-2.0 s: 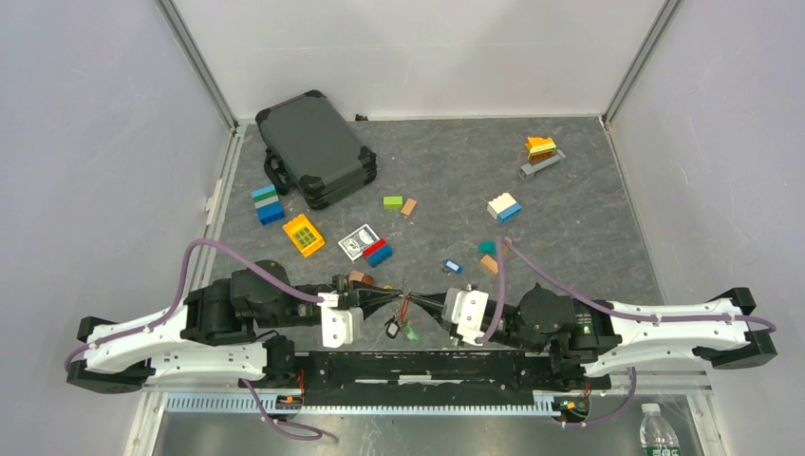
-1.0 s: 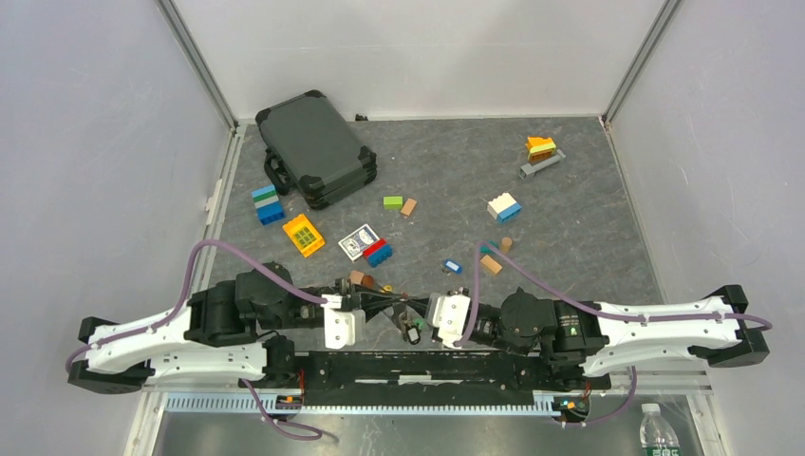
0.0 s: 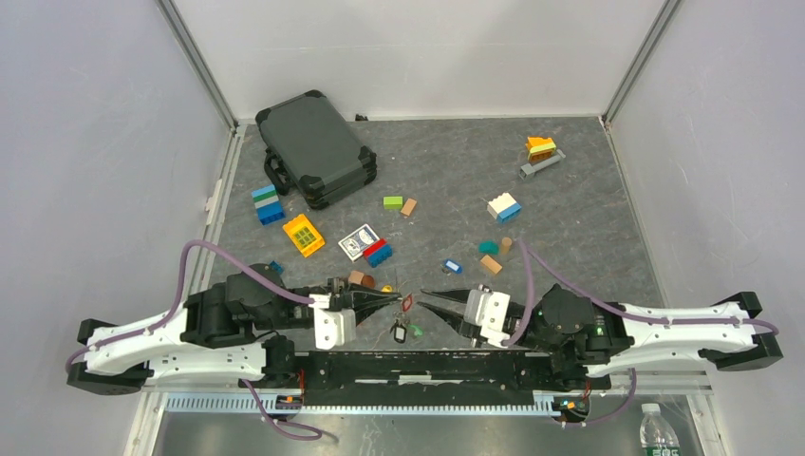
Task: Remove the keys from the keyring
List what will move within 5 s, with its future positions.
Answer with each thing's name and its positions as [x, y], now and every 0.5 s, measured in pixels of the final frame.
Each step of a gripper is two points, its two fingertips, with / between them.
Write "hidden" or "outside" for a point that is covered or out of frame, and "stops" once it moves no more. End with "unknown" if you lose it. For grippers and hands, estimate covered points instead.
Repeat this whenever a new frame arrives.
key with red tag: [406, 305] [409, 309] [406, 309] [372, 305] hidden hidden hidden hidden [400, 306] [406, 309] [412, 306]

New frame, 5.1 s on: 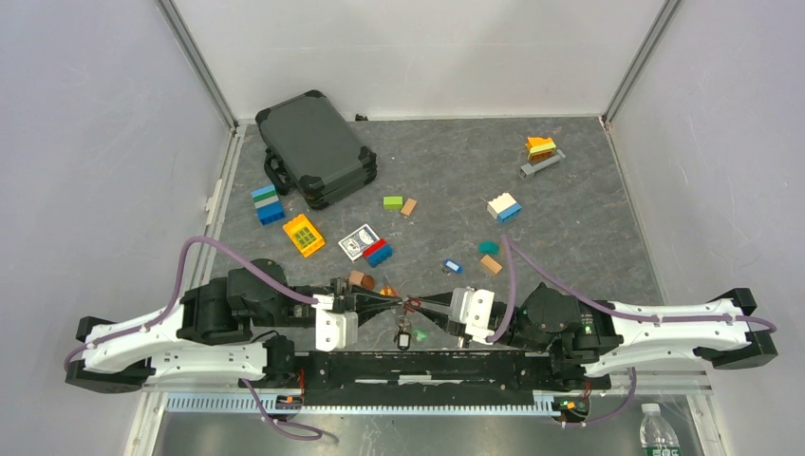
metal keyring plate with tagged keys: [405, 314] [401, 312] [396, 311] [381, 302] [382, 300] [383, 300] [380, 301] [379, 305] [387, 320] [396, 306] [395, 333]
key with red tag: [413, 305] [427, 344] [457, 372] [458, 373] [459, 374] [459, 372] [454, 361] [447, 341] [431, 292] stops
robot's left gripper: [403, 303]/[403, 303] [402, 304]/[402, 304] [394, 300]/[394, 300] [378, 280]/[378, 280] [377, 282]/[377, 282] [378, 284]/[378, 284] [377, 284]/[377, 284] [374, 286]/[374, 286] [384, 303]/[384, 303] [393, 300]/[393, 300] [388, 335]/[388, 335]
robot's right gripper: [405, 302]/[406, 298] [404, 301]/[404, 301] [417, 291]/[420, 284] [446, 313]/[456, 300] [460, 368]/[467, 352] [455, 373]/[459, 363] [457, 371]/[457, 370] [441, 324]/[441, 324] [430, 283]/[441, 270] [413, 311]/[416, 292] [412, 343]/[408, 298]

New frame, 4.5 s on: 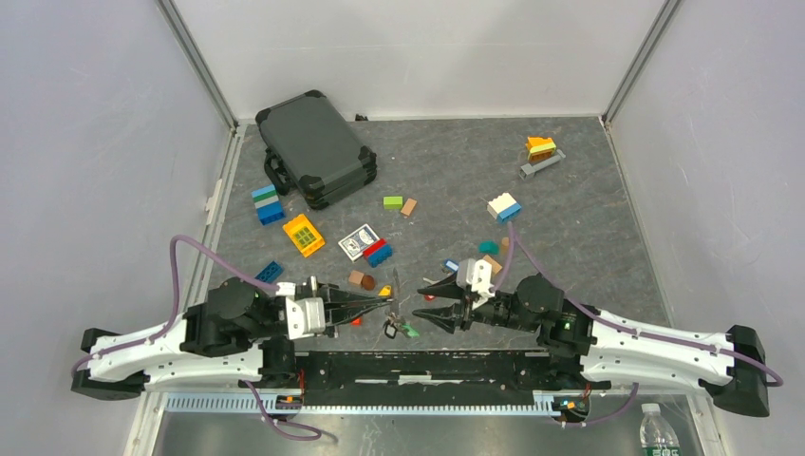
metal keyring plate with tagged keys: [396, 306] [395, 333] [394, 360] [394, 376] [394, 342] [413, 316] [448, 310] hidden hidden [444, 278] [434, 281]
robot's left gripper: [393, 300]/[393, 300] [388, 334]/[388, 334] [394, 366]/[394, 366] [397, 372]/[397, 372] [392, 355]/[392, 355] [373, 286]/[376, 332] [348, 251]/[370, 291] [347, 253]/[372, 291] [376, 256]/[402, 292] [378, 247]/[406, 275] [400, 251]/[414, 282]
robot's right gripper: [413, 311]/[416, 292] [412, 342]/[409, 297] [409, 362]/[395, 313] [406, 378]/[384, 332] [401, 351]/[401, 351] [421, 277]/[421, 277] [469, 286]/[469, 286] [459, 264]/[459, 264] [453, 259]/[453, 259] [451, 262]/[451, 262] [447, 273]/[447, 273]

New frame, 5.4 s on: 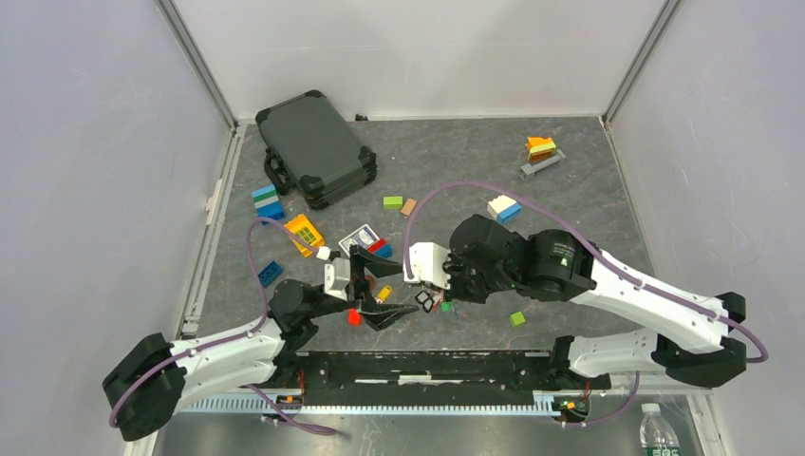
metal keyring plate with tagged keys: [434, 295] [429, 303] [429, 305] [429, 308] [429, 310] [431, 309] [430, 307] [428, 302] [423, 303] [412, 302] [398, 296]
robot's left gripper: [413, 267]/[418, 304] [425, 289]/[423, 316] [429, 295]/[425, 318] [430, 302]/[427, 315] [431, 309]/[429, 314] [429, 310]/[429, 310] [423, 308]/[423, 308] [421, 301]/[421, 301] [412, 301]/[412, 301] [410, 305]/[410, 305] [401, 292]/[401, 292]

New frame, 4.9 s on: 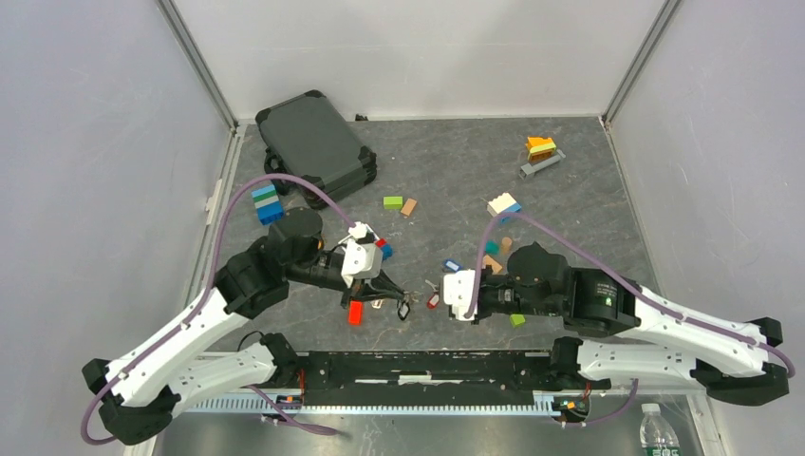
metal keyring plate with tagged keys: [402, 300] [376, 280] [365, 293] [386, 304] [393, 292] [408, 282] [409, 280] [410, 279] [412, 278] [415, 279] [419, 278]
robot's left gripper: [403, 297]/[403, 297] [386, 274]/[386, 274] [385, 283]/[385, 283] [393, 273]/[393, 273] [407, 263]/[407, 263] [415, 259]/[415, 259] [421, 259]/[421, 259] [425, 260]/[425, 260] [427, 261]/[427, 261] stops
robot's right gripper: [436, 287]/[436, 287] [450, 263]/[451, 254] [455, 263]/[458, 253] [448, 279]/[452, 267] [436, 284]/[441, 272] [423, 283]/[426, 275] [418, 289]/[422, 277] [419, 278]/[423, 269] [418, 274]/[422, 264] [418, 272]/[423, 262] [415, 284]/[421, 267]

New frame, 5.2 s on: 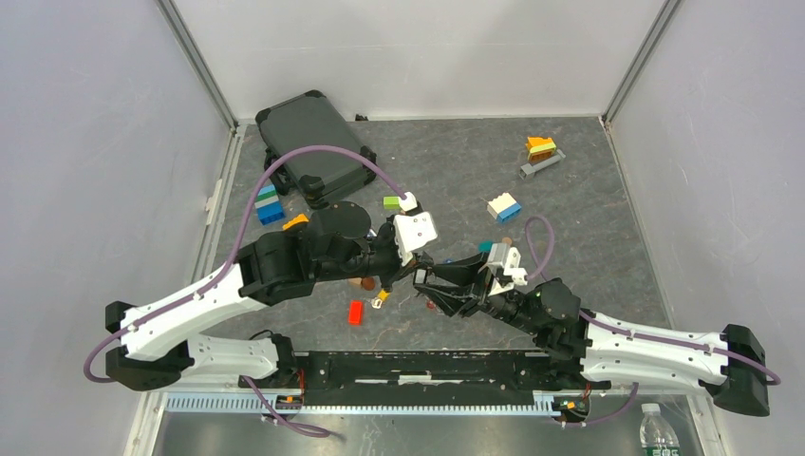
metal keyring plate with tagged keys: [423, 277] [424, 276] [420, 322] [415, 332] [414, 333] [414, 333] [414, 333] [414, 333] [414, 333] [413, 332] [414, 325]
robot's left gripper: [433, 262]/[433, 262] [431, 262]/[431, 262] [431, 259]/[431, 259] [416, 254]/[416, 254] [392, 258]/[392, 258] [388, 245]/[388, 245] [368, 264]/[384, 268] [376, 317]/[400, 321] [373, 313]/[397, 314] [370, 310]/[394, 310] [374, 294]/[397, 296]
robot's right gripper: [415, 284]/[421, 268] [414, 282]/[421, 268] [415, 281]/[422, 268] [425, 280]/[433, 267] [437, 291]/[447, 280] [439, 295]/[450, 283] [433, 317]/[442, 302] [430, 353]/[438, 328] [429, 349]/[434, 325] [426, 338]/[426, 338] [436, 290]/[436, 290]

